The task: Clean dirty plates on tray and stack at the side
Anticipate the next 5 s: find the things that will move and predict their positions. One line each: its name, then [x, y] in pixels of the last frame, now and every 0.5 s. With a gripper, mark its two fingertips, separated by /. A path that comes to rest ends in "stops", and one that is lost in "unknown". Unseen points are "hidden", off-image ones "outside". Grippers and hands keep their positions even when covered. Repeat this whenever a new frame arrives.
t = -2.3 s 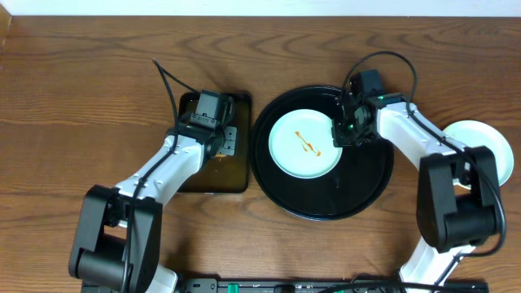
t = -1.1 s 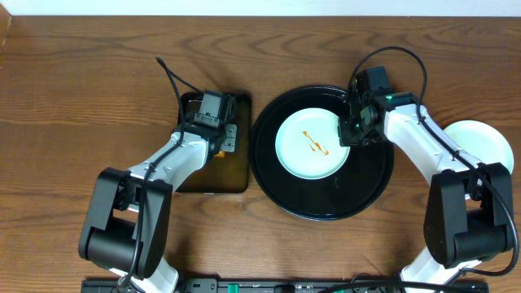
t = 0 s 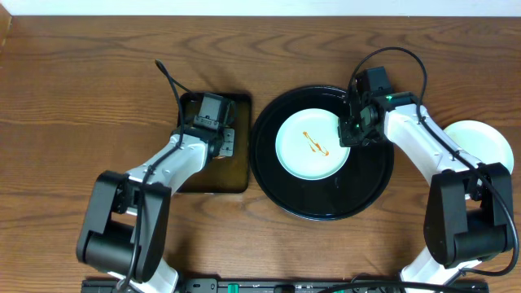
pale green plate with sauce stain: [313, 144] [313, 144] [313, 144] [313, 144] [310, 147] [303, 154] [296, 156] [291, 149] [290, 145] [291, 149] [291, 154]
yellow and green sponge: [216, 145] [223, 116] [223, 100] [226, 108] [244, 127] [292, 144] [307, 153] [284, 143] [282, 139] [295, 142] [302, 144]
robot's left gripper: [214, 138]/[216, 139] [218, 121]/[219, 122] [216, 97]/[218, 97] [217, 104]/[219, 104] [235, 126]/[237, 126] [311, 137]/[313, 137] [320, 154]/[322, 154] [271, 131]/[273, 131] [289, 134]/[291, 134] [295, 139]/[297, 140] [296, 141]/[297, 142]
robot's right gripper: [347, 138]/[347, 138] [347, 138]/[347, 138] [347, 138]/[347, 138] [347, 138]/[347, 138] [348, 140]/[348, 140] [333, 146]/[333, 146] [334, 148]/[334, 148] [334, 150]/[334, 150] [328, 147]/[333, 147] [324, 152]/[329, 152] [325, 155]/[325, 155]

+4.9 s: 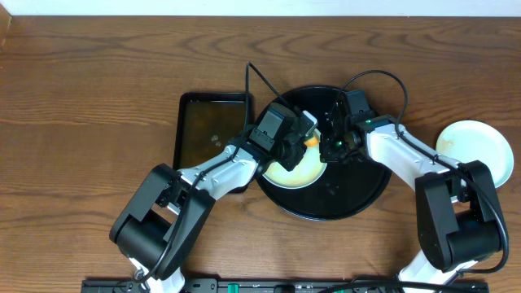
pale green plate with sauce stain: [291, 154] [291, 156] [291, 156] [291, 158] [292, 164] [294, 165] [295, 164] [295, 164] [294, 164] [296, 160] [301, 155]
yellow and green sponge: [304, 145] [296, 140] [306, 149] [296, 145] [269, 164] [290, 175] [292, 156] [266, 145] [217, 135] [212, 148] [212, 149]
robot's left gripper: [300, 142]/[301, 144] [289, 138]/[290, 139] [299, 148]/[300, 149] [288, 143]/[290, 144] [265, 161]/[267, 161] [289, 173]/[290, 172] [289, 147]/[291, 147] [255, 133]/[256, 134] [210, 129]/[212, 129] [208, 143]/[210, 143] [210, 144]/[211, 144]
robot's right gripper: [325, 154]/[325, 154] [325, 155]/[325, 155] [325, 156]/[325, 156] [326, 157]/[326, 157] [326, 157]/[326, 157] [326, 158]/[326, 158] [327, 158]/[327, 158] [327, 159]/[329, 159] [327, 156]/[327, 156] [331, 151]/[331, 151] [355, 122]/[355, 122]

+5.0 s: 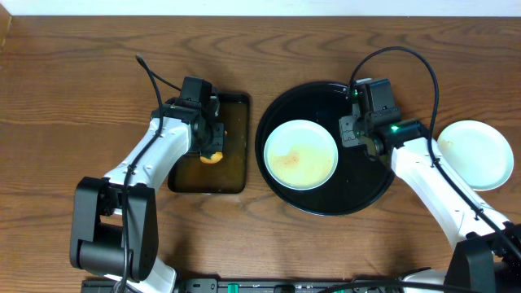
pale green plate with sauce stain: [301, 155] [301, 155] [298, 156] [298, 157] [298, 157] [298, 157] [296, 160] [294, 160] [292, 160] [293, 161] [297, 160]
round black tray: [326, 148] [326, 148] [324, 149] [323, 149] [323, 149] [324, 148] [320, 148] [317, 149] [315, 150] [315, 149] [319, 148]
robot's right gripper: [355, 122]/[355, 122] [335, 142]/[339, 140] [329, 144]/[329, 144] [335, 124]/[335, 124] [330, 150]/[337, 149] [331, 153]/[331, 153] [326, 150]/[326, 150] [329, 150]/[329, 150] [326, 157]/[326, 157] [327, 152]/[327, 152] [344, 139]/[344, 139]

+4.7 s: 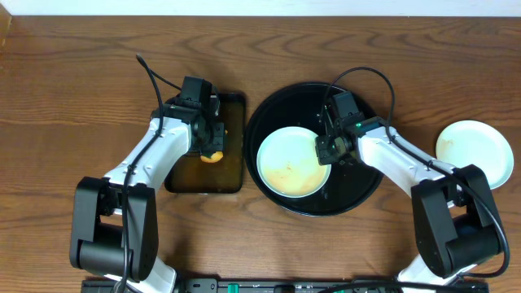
pale green plate with sauce stain: [294, 162] [299, 158] [299, 158] [298, 158] [292, 156] [281, 152] [300, 142] [320, 130] [330, 123] [346, 117] [385, 111]
robot's left gripper: [210, 143]/[212, 143] [210, 143]/[212, 143] [210, 143]/[212, 143] [202, 141]/[221, 142] [234, 138]/[251, 143] [237, 138]/[253, 143] [224, 135]/[240, 138] [201, 131]/[217, 130] stops
robot's right gripper: [329, 152]/[329, 152] [348, 138]/[348, 138] [334, 145]/[339, 145] [332, 152]/[332, 152] [325, 150]/[325, 150] [313, 145]/[313, 145] [334, 131]/[334, 131] [363, 109]/[363, 109] [344, 103]/[344, 103] [349, 97]/[349, 97] [426, 98]/[426, 98]

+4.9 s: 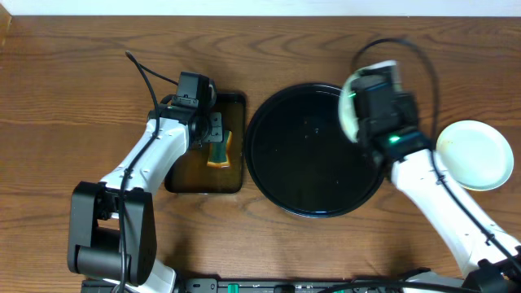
pale green plate with sauce stain: [370, 107] [446, 125] [462, 133] [463, 139] [465, 144] stops
pale green plate: [475, 155] [475, 155] [472, 153] [468, 150] [465, 146] stops
robot's left gripper: [201, 131]/[217, 131] [200, 133]/[216, 132] [200, 133]/[216, 132] [198, 134]/[218, 134] [185, 166]/[213, 163] [162, 175]/[197, 169] stops
robot's right gripper: [405, 96]/[405, 96] [495, 130]/[495, 130] [511, 142]/[519, 149] [409, 120]/[427, 123] [367, 145]/[404, 145] [368, 153]/[410, 150] [370, 153]/[412, 151] [371, 156]/[414, 153] [379, 155]/[425, 150] [373, 169]/[417, 165] [373, 169]/[417, 165]

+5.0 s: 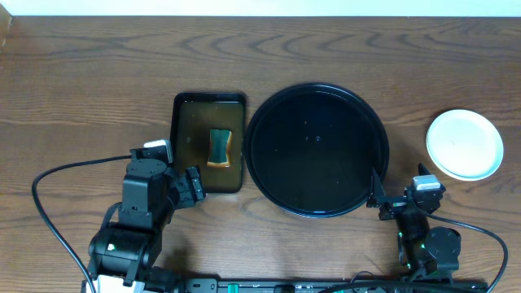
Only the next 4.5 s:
robot's left gripper: [158, 175]/[195, 169] [158, 175]/[195, 169] [140, 182]/[177, 171] [131, 178]/[165, 166] [129, 174]/[163, 163] stops

